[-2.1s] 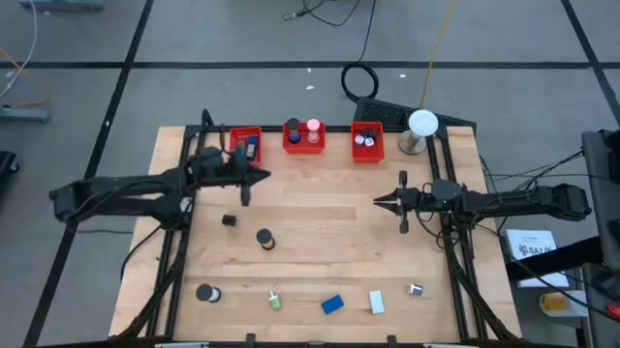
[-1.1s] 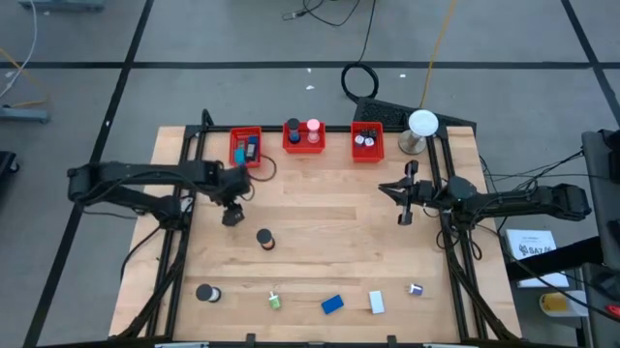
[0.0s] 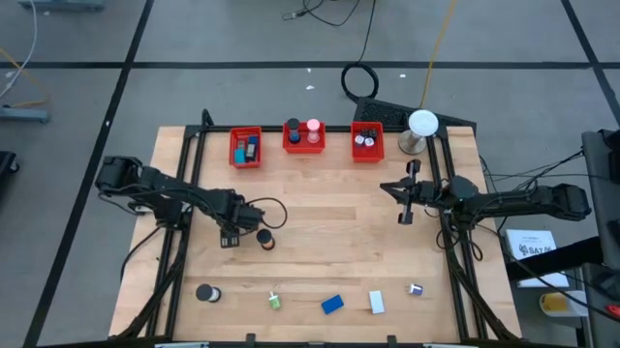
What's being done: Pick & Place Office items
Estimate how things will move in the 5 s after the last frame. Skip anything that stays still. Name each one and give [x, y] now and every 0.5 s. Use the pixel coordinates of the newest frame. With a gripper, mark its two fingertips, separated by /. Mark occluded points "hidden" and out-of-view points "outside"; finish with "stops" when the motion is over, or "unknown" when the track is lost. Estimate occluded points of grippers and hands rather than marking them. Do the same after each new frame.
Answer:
small black pencil sharpener: hidden hidden [318, 191] [337, 195] [351, 198] [354, 197] [356, 198] [360, 200] stops
robot's left gripper: [227, 216]/[228, 229] [244, 195]/[248, 203] [300, 184]/[302, 192] [341, 192]/[342, 200] [354, 194]/[355, 202] [353, 192]/[355, 200] [362, 195]/[363, 203] [360, 195]/[362, 206] [354, 196]/[355, 211] [337, 196]/[337, 206] [329, 196]/[329, 199]
robot's right gripper: [381, 187]/[381, 186] [381, 187]/[381, 187] [380, 185]/[380, 185] [378, 185]/[378, 185] [378, 185]/[378, 185] [378, 184]/[378, 184] [378, 185]/[378, 185] [376, 186]/[376, 186] [375, 188]/[375, 188] [373, 186]/[373, 186] [367, 179]/[368, 178]

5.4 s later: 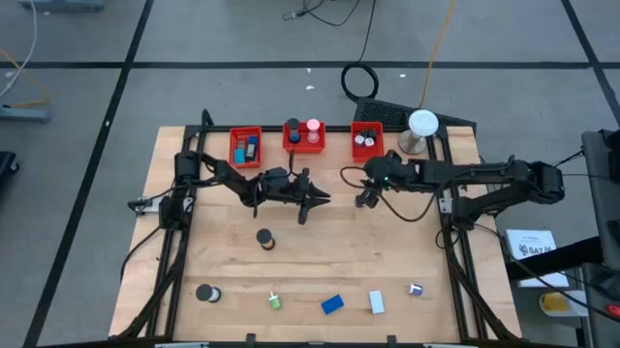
robot's right gripper: [361, 180]/[365, 172] [356, 194]/[361, 179] [360, 203]/[362, 187] [357, 209]/[357, 195] [358, 205]/[359, 197] [349, 157]/[353, 149] [364, 146]/[368, 139] [367, 153]/[369, 145] stops

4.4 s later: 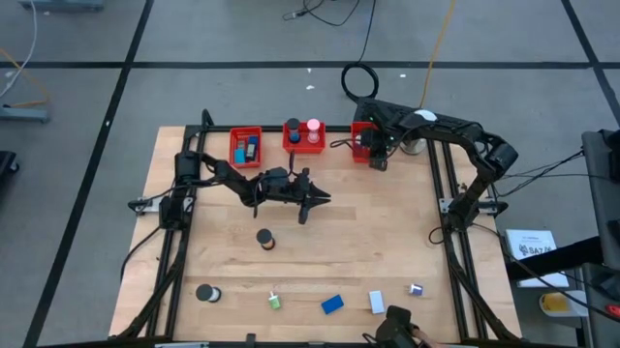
robot's left gripper: [330, 197]/[330, 200] [332, 199]/[332, 203] [332, 201]/[332, 205] [333, 199]/[333, 199] [320, 206]/[320, 206] [296, 198]/[296, 199] stops
robot's right gripper: [370, 155]/[371, 147] [368, 154]/[371, 144] [369, 144]/[372, 135] [361, 169]/[361, 169] [360, 192]/[360, 191] [356, 217]/[357, 217] [350, 273]/[349, 261] [340, 307]/[336, 288] stops

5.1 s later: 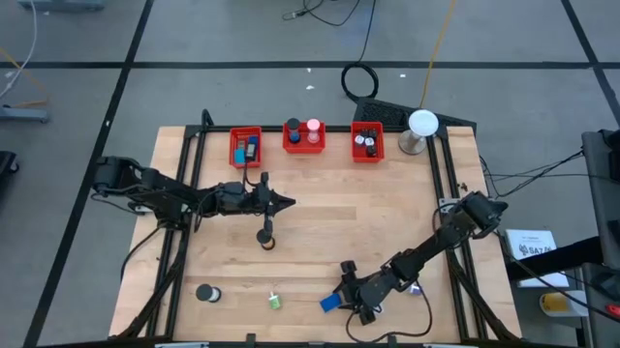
dark blue eraser: [330, 303] [323, 259] [313, 219] [292, 198] [290, 200] [290, 200] [290, 200] [290, 199] [290, 198] hidden hidden
robot's left gripper: [296, 202]/[296, 203] [293, 198]/[294, 199] [274, 187]/[275, 188] [266, 186]/[266, 187] [266, 187]/[266, 188] [275, 187]/[275, 188] [281, 188]/[282, 190] [285, 188]/[291, 200] [288, 195]/[292, 208] [272, 165]/[278, 171] [235, 138]/[242, 140]
robot's right gripper: [338, 308]/[333, 294] [333, 296]/[331, 286] [312, 222]/[313, 212] [294, 202]/[293, 194] [294, 203]/[293, 189] [313, 198]/[313, 195] [330, 191]/[330, 191] stops

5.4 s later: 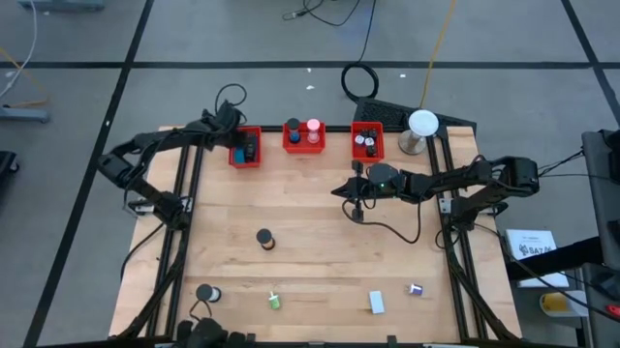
robot's left gripper: [237, 140]/[245, 140] [235, 141]/[248, 142] [253, 140]/[258, 143] [276, 167]/[276, 168] [279, 185]/[279, 186] [281, 206]/[281, 217] [265, 217]/[269, 239] [265, 224]/[269, 246] [259, 219]/[261, 242] [244, 207]/[234, 226] [245, 210]/[237, 222]

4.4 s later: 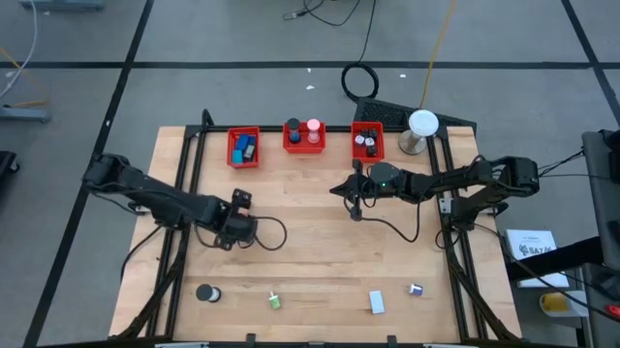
orange bottle with black cap: hidden hidden hidden [283, 216] [300, 212] [301, 210] [302, 207] stops
robot's left gripper: [245, 208]/[237, 228] [245, 209]/[235, 223] [254, 208]/[248, 222] [290, 208]/[289, 223] [304, 210]/[305, 219] [305, 204]/[309, 212] [304, 203]/[308, 211] [301, 200]/[306, 211] [296, 194]/[300, 210] [291, 189]/[294, 203] [292, 196]/[293, 200]

